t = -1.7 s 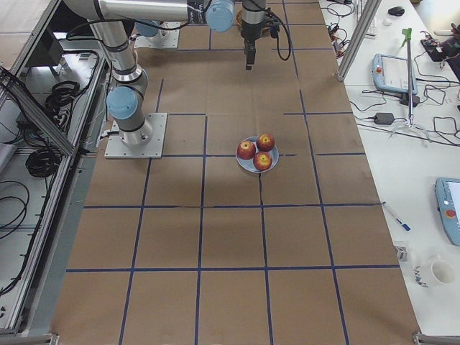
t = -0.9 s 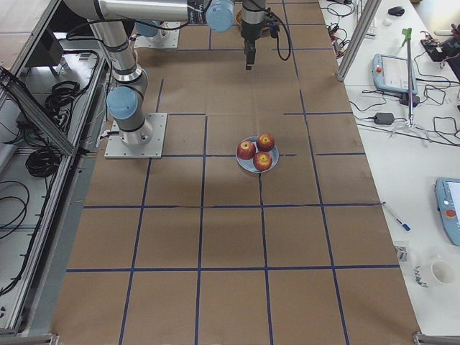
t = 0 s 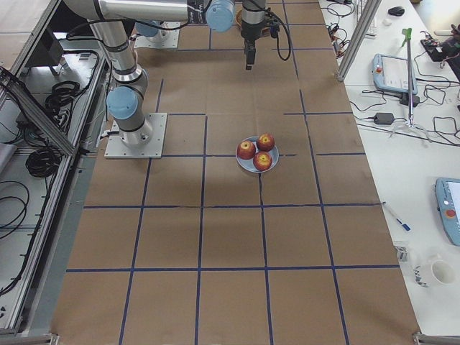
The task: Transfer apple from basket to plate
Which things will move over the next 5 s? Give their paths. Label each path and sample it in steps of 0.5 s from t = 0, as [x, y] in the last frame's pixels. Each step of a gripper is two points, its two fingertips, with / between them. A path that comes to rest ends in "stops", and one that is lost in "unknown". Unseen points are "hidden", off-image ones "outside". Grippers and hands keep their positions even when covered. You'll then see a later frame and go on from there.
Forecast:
robot's left gripper: outside outside outside/[239, 0] outside/[245, 7] [252, 5]/[248, 13] [258, 9]/[254, 17] [259, 16]/[256, 24] [259, 19]/[255, 26] [258, 15]/[256, 20] [260, 18]/[258, 23] [256, 39]/[255, 45]

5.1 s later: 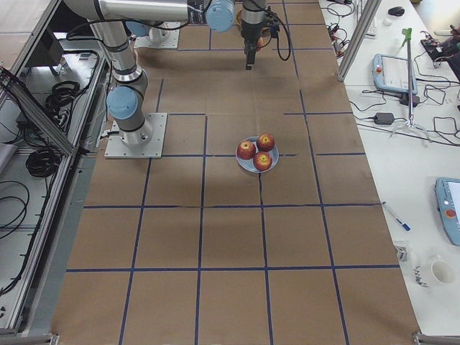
red-yellow apple: [257, 42] [257, 55] [257, 65] [257, 67] [256, 70] stops
robot's left gripper: [256, 43]/[255, 49] [256, 57]/[255, 64] [257, 66]/[255, 72] [257, 67]/[256, 74] [259, 54]/[257, 65] [251, 21]/[250, 32] outside/[240, 1] outside stops
robot's right gripper: [247, 54]/[248, 69] [247, 54]/[248, 69] [247, 54]/[248, 69] [247, 54]/[248, 69] [247, 54]/[249, 69] [249, 54]/[250, 69] [255, 52]/[255, 67] [260, 50]/[260, 63] [262, 58]/[261, 70] [260, 65]/[259, 77] [258, 69]/[258, 78]

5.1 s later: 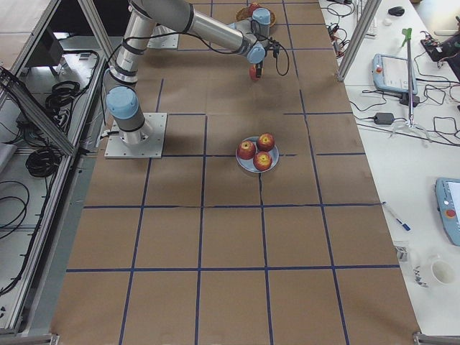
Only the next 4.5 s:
red-yellow apple: [256, 72] [260, 80] [264, 87] [264, 103] [262, 122] [260, 140] stops
robot's right gripper: [259, 70]/[258, 77] [263, 66]/[263, 73] [269, 80]/[269, 88] [268, 112]/[269, 122] [265, 135]/[266, 144] [262, 137]/[264, 147] [263, 139]/[265, 150] [264, 136]/[266, 151] [265, 118]/[268, 135] [258, 81]/[259, 97]

